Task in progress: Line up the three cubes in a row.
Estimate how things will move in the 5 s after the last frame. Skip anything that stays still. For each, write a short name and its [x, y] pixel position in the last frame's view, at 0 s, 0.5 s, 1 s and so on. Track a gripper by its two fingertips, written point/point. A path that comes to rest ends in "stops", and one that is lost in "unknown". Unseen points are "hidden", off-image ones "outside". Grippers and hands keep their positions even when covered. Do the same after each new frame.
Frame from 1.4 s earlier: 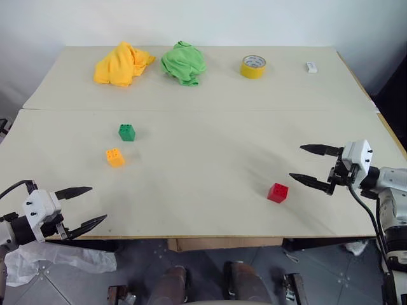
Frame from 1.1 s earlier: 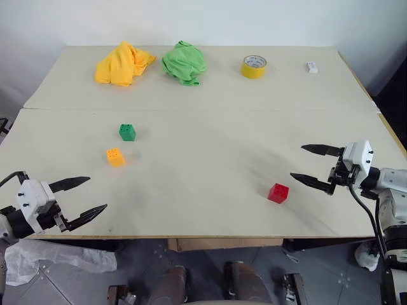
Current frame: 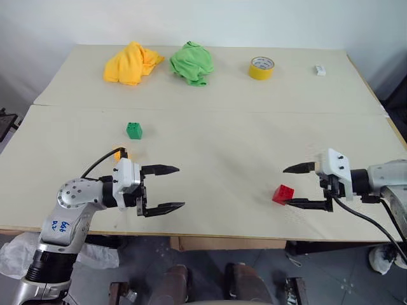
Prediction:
red cube: [283, 194] [275, 186] [248, 169] [226, 171] [224, 171] [224, 172] [220, 171] [221, 170] [225, 169] [227, 169] [228, 169]
green cube: [134, 130] [130, 132] [123, 133] [124, 133] [129, 132] [128, 133] [123, 134] [128, 127] [174, 153] [189, 164] [193, 169]
orange cube: [122, 154] [118, 156] [112, 158] [112, 158] [117, 156] [117, 157] [112, 158] [113, 157] [118, 155] hidden hidden
left gripper: [180, 170]/[185, 203] [173, 168]/[181, 201] [158, 170]/[169, 199] [143, 168]/[160, 194] [46, 208]/[77, 212] [58, 124]/[91, 126] [101, 118]/[126, 121] [121, 123]/[135, 127] [174, 146]/[176, 158] [190, 156]/[189, 170] [195, 160]/[194, 177]
right gripper: [282, 172]/[282, 201] [272, 175]/[269, 194] [245, 157]/[243, 176] [219, 152]/[221, 176] [246, 134]/[240, 162] [253, 138]/[244, 166] [257, 138]/[246, 165] [259, 133]/[246, 160] [281, 144]/[269, 171] [286, 150]/[273, 177] [283, 154]/[270, 182]

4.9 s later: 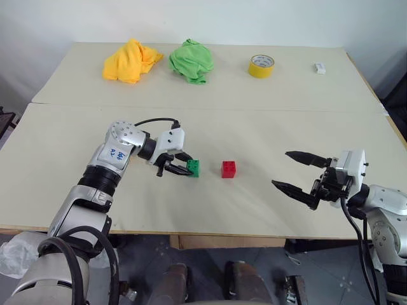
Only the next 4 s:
orange cube: hidden hidden [125, 152] [123, 153] [122, 153] [130, 155] [146, 158] [163, 166] [164, 167]
left gripper: [193, 160]/[193, 173] [137, 175]/[148, 187] [64, 194]/[90, 200] [60, 179]/[92, 182] [98, 156]/[128, 156] [125, 149]/[147, 153] [148, 150]/[156, 165] [169, 160]/[170, 174] [168, 156]/[167, 180]
right gripper: [285, 153]/[271, 181] [265, 155]/[256, 186] [243, 156]/[238, 190] [235, 156]/[230, 191] [235, 155]/[229, 188] [240, 155]/[233, 187] [248, 155]/[241, 186] [259, 156]/[250, 188] [261, 159]/[252, 191]

